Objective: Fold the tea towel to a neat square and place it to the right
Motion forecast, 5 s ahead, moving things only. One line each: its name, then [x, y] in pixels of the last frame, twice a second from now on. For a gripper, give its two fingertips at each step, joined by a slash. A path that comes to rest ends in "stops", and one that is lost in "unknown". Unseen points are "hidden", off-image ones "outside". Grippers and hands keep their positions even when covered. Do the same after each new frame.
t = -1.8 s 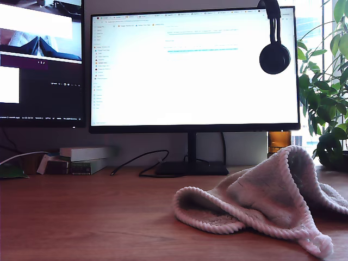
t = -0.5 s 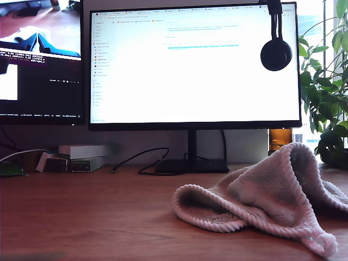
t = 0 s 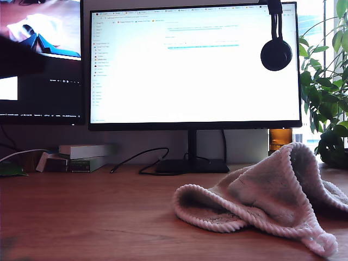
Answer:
left gripper: [43, 70]/[46, 60] [124, 102]/[128, 94] [176, 120]/[180, 111] [187, 150]/[192, 139] [226, 180]/[227, 156] [249, 193]/[250, 163] [282, 207]/[285, 170] [312, 231]/[316, 189] [326, 248]/[328, 206] [334, 250]/[333, 213] [341, 247]/[338, 217]
right gripper: outside outside [328, 182]/[326, 170] [319, 196]/[318, 183] [313, 197]/[310, 192] [312, 196]/[308, 191] [311, 195]/[307, 191] [313, 195]/[310, 190] [315, 195]/[311, 190] stops

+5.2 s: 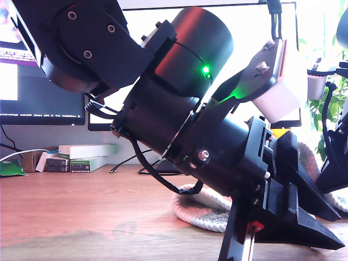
pink tea towel: [269, 196] [269, 196] [269, 196] [269, 196] [265, 193] [254, 187] [235, 177] [216, 173] [198, 140] [179, 106] [182, 123]
left gripper: [344, 246]/[340, 219] [346, 252]/[342, 225] [347, 257]/[345, 231] [344, 249]/[341, 240] [306, 242]/[306, 237] [185, 212]/[188, 209] [130, 184]/[134, 180] [104, 160]/[108, 157] [102, 114]/[106, 112] [99, 68]/[104, 66] [89, 89]/[93, 86]
right gripper: [316, 195]/[313, 190] [316, 195]/[313, 191] [316, 196]/[313, 191] [316, 196]/[312, 191] [318, 197]/[314, 192] [306, 178]/[302, 174] [269, 158]/[264, 155] [257, 162]/[254, 158] [241, 111]/[238, 108] [226, 60]/[223, 58] [242, 86]/[238, 83]

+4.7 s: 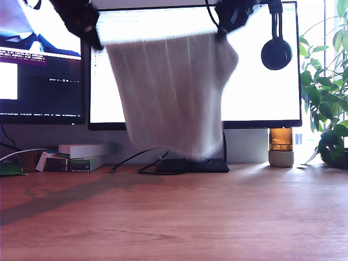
pink tea towel: [172, 92] [190, 143] [199, 182] [197, 202] [197, 216] [199, 223] stops
left gripper: [98, 50]/[103, 48] [82, 115]/[87, 112] [59, 167]/[65, 164] [26, 200]/[33, 197] [18, 213]/[26, 210] [26, 212]/[38, 209] [51, 205]/[60, 202] [93, 185]/[98, 182] [101, 149]/[104, 145] [84, 128]/[89, 120] [74, 205]/[89, 182]
right gripper: [220, 40]/[216, 38] [256, 116]/[252, 114] [283, 176]/[278, 174] [296, 212]/[290, 209] [313, 238]/[303, 233] [328, 252]/[311, 243] [294, 214]/[285, 208] [242, 181]/[239, 178] [266, 162]/[261, 159] [323, 149]/[318, 145] [330, 185]/[323, 181]

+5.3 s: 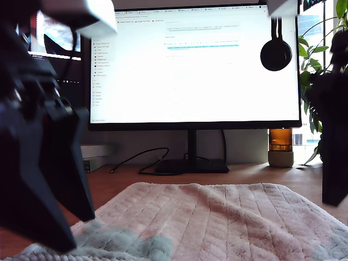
pink tea towel: [200, 224] [200, 224] [200, 224] [200, 224] [200, 224] [200, 224] [200, 224] [198, 226] [193, 235] [184, 232] [178, 218]
left gripper: [69, 251]/[89, 220] [62, 259]/[82, 228] [62, 259]/[82, 228] [69, 251]/[87, 221] [76, 242]/[91, 214] [82, 254]/[101, 237] [96, 260]/[107, 251] [82, 260]/[90, 257] [37, 260]/[48, 260] [51, 214]/[59, 211] [84, 186]/[90, 182]
right gripper: [334, 206]/[326, 202] [347, 260]/[321, 254] [343, 260]/[321, 260] [339, 260]/[318, 260] [335, 260]/[315, 260] [331, 260]/[318, 260] [330, 260]/[320, 260] [332, 260]/[322, 260] [347, 260]/[347, 260] [333, 227]/[328, 224] [289, 194]/[283, 190]

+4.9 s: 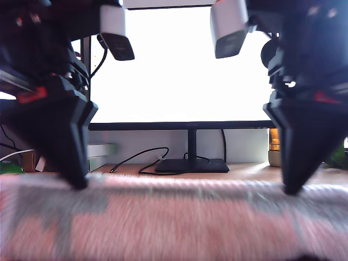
pink tea towel: [178, 220] [178, 209] [183, 209] [186, 209] [190, 208] stops
left gripper: [79, 189]/[85, 186] [102, 171]/[108, 168] [110, 182]/[115, 179] [111, 178]/[117, 173] [112, 175]/[118, 168] [107, 172]/[112, 167] [95, 173]/[100, 170] [107, 169]/[115, 161] [115, 166]/[125, 156] [117, 166]/[126, 156] [118, 166]/[127, 156]
right gripper: [293, 195]/[287, 192] [272, 187]/[267, 184] [257, 189]/[253, 187] [256, 188]/[252, 185] [256, 187]/[252, 183] [245, 161]/[241, 158] [236, 149]/[232, 146] [271, 162]/[262, 159] [289, 183]/[274, 181] [285, 194]/[275, 193] [280, 193]/[275, 192]

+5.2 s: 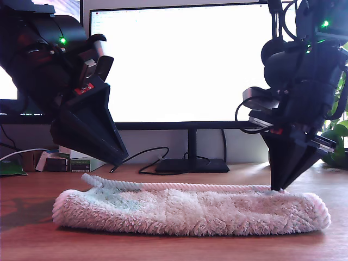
pink tea towel: [189, 208] [191, 207] [193, 206] [196, 205] [196, 205] [196, 205] [196, 205] [196, 205] [193, 204] [186, 202] [181, 207]
left gripper: [118, 166]/[127, 156] [119, 165]/[128, 156] [120, 165]/[129, 155] [120, 164]/[129, 154] [122, 159]/[129, 152] [123, 154]/[128, 149] [124, 147]/[128, 142] [116, 177]/[120, 172] [113, 200]/[117, 196] [112, 204]/[117, 201] [121, 217]/[129, 213]
right gripper: [279, 191]/[274, 191] [276, 182]/[269, 181] [277, 179]/[266, 177] [277, 175]/[263, 174] [260, 135]/[251, 134] [243, 96]/[239, 94] [265, 119]/[261, 117] [275, 170]/[270, 167] [266, 198]/[261, 194] [251, 201]/[246, 197] [247, 194]/[242, 191]

